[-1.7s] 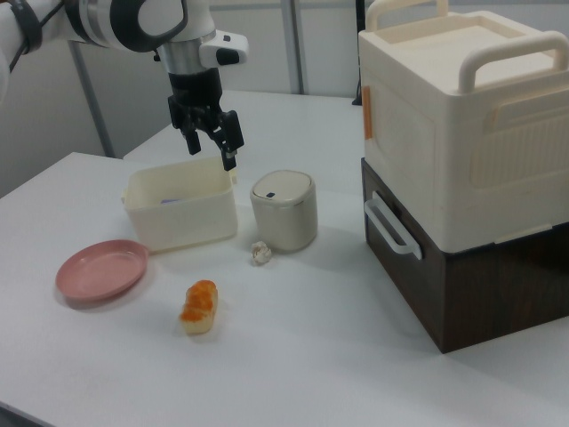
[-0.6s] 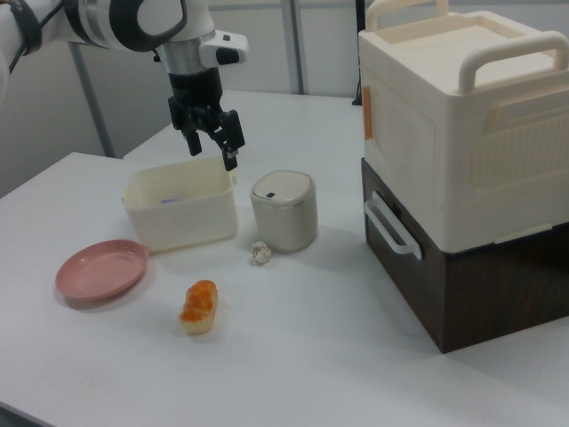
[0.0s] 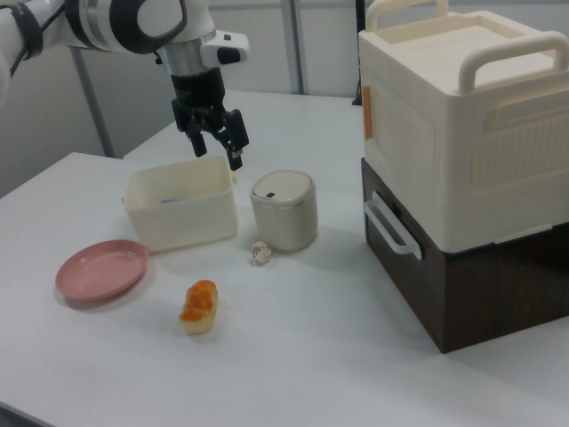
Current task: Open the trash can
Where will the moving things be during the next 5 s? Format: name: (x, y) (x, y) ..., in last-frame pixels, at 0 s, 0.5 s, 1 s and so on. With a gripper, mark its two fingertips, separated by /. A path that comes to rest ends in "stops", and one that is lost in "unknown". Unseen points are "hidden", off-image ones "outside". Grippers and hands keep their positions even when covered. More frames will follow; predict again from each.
gripper: (236, 167)/(204, 155) (236, 171)/(202, 160) (236, 174)/(202, 162) (236, 174)/(202, 162) (235, 174)/(205, 165) (235, 183)/(235, 183) (265, 178)/(265, 178) (279, 181)/(279, 181) (278, 188)/(278, 188) (280, 194)/(279, 194) (281, 195)/(281, 195)

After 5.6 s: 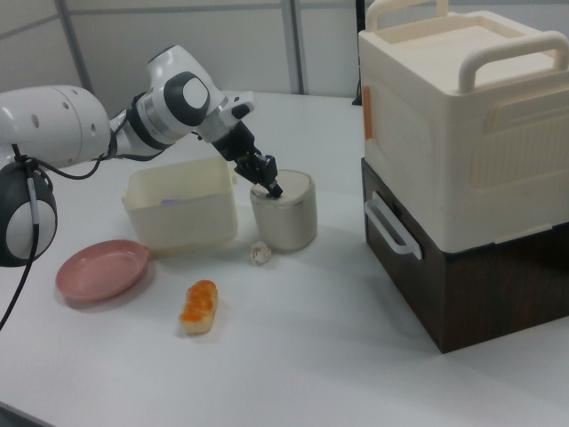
gripper: (280, 194)/(280, 194) (276, 193)/(276, 193) (276, 193)/(276, 193) (279, 194)/(279, 193) (272, 187)/(272, 187) (273, 184)/(273, 184) (269, 185)/(268, 185) (270, 187)/(269, 187) (271, 192)/(271, 192) (271, 192)/(271, 192) (291, 160)/(291, 160)

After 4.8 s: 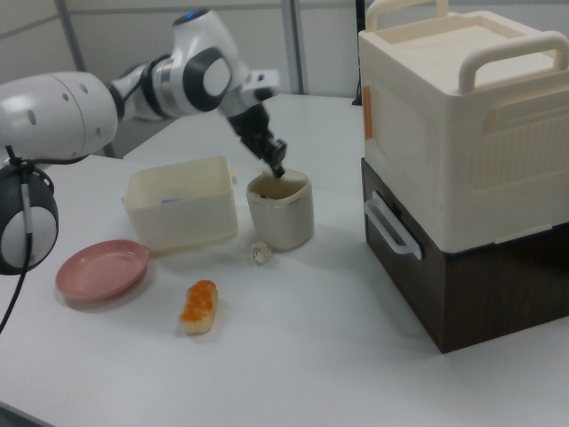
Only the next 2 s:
gripper: (282, 174)/(282, 174) (284, 151)/(283, 151) (262, 156)/(248, 151) (252, 157)/(217, 145) (230, 158)/(195, 147)

